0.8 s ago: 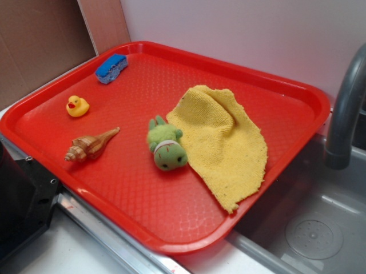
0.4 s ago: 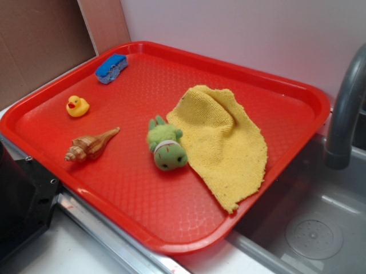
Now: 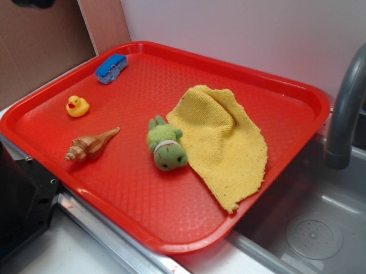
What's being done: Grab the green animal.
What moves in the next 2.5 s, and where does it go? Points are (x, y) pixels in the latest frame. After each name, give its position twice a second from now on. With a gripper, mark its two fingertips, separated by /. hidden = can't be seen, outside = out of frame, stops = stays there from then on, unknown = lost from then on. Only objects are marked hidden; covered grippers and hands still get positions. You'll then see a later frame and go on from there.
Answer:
green plush animal: (167, 146) (167, 146) (167, 146) (166, 146) (157, 145) (121, 77)
robot's right gripper: outside/(39, 8) (43, 55)/(102, 47) (118, 134)/(169, 120) (141, 161)/(187, 149) (151, 151)/(181, 144) (117, 77)/(143, 75)

